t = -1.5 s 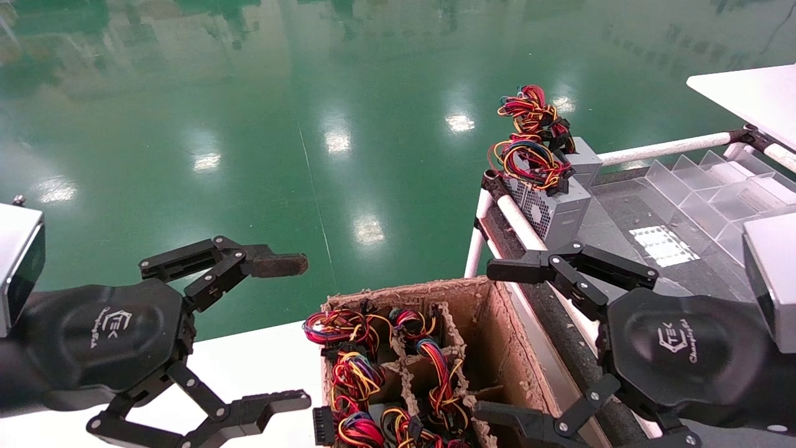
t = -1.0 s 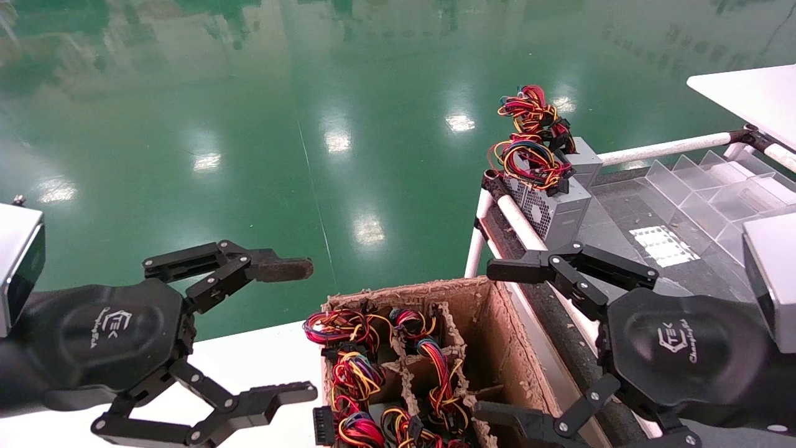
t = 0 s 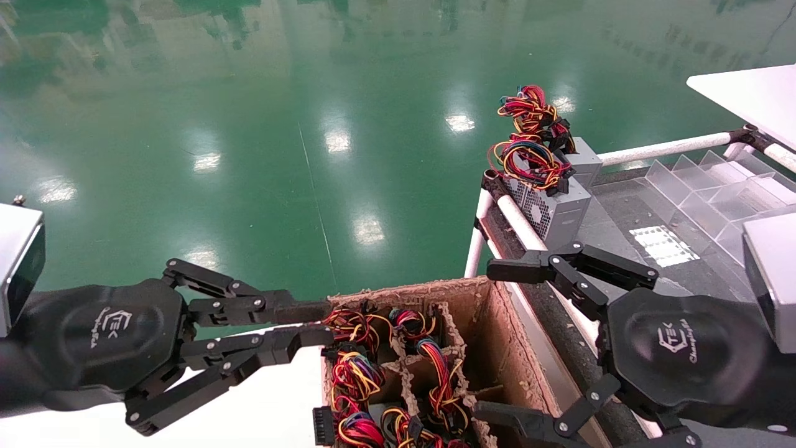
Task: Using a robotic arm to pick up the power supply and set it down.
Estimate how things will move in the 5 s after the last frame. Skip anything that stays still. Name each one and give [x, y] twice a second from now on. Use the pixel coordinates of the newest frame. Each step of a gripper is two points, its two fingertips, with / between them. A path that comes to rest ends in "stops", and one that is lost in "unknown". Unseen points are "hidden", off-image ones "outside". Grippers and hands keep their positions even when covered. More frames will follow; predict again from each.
grey power supply with coloured cables: [427, 437] [427, 437] [427, 437] [427, 437] [427, 437] [427, 437] [427, 437] [427, 437] [425, 437] [424, 431] [432, 414]
robot's left gripper: [330, 341]/[329, 307] [331, 327]/[331, 319] [331, 332]/[330, 314] [325, 357]/[326, 293] [311, 388]/[313, 272] [302, 402]/[306, 264] stops
robot's right gripper: [480, 409]/[486, 296] [480, 409]/[486, 296] [487, 411]/[493, 303] outside/[511, 370] outside/[494, 416] outside/[466, 413] outside/[450, 426] outside/[445, 442] outside outside [448, 421]/[448, 413]

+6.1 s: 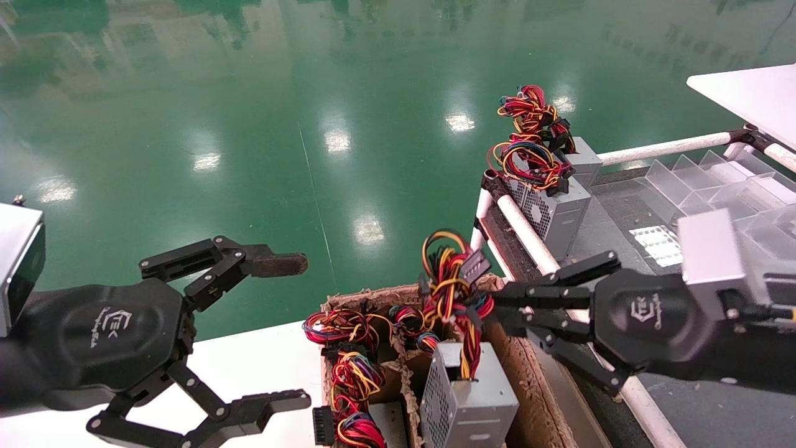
grey power supply with coloured cables: [465, 370] [466, 322] [507, 272] [655, 227] [693, 229] [652, 240] [628, 224] [612, 210] [611, 202] [600, 205] [594, 198]
robot's right gripper: [476, 318]/[478, 310] [485, 266]/[487, 257] [545, 203]/[547, 195] [711, 156]/[715, 149] [764, 180]/[768, 174] [707, 185]/[710, 180] [669, 169]/[672, 165] [645, 152]/[648, 147] [630, 143]/[633, 139] [593, 154]/[595, 150] [582, 137]/[585, 134]

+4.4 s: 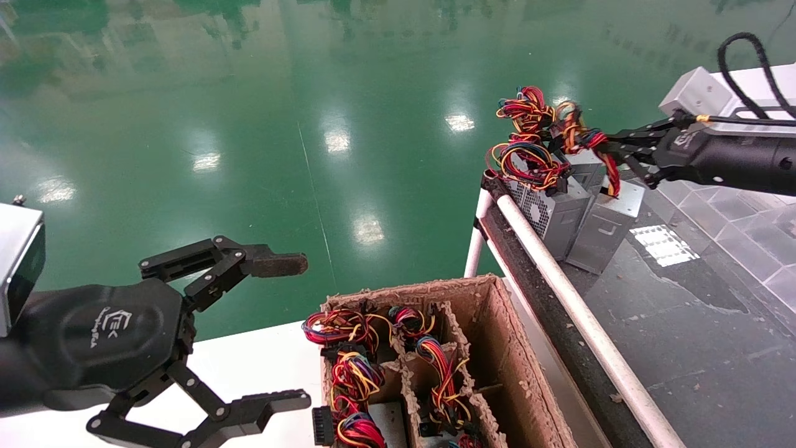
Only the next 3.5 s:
robot's right gripper: [599, 153]/[601, 149] [584, 140]/[587, 137] [576, 141]/[578, 138] [585, 149]/[589, 142] [600, 118]/[616, 97] [607, 80]/[642, 33] [577, 122]/[612, 67] [543, 184]/[570, 123]

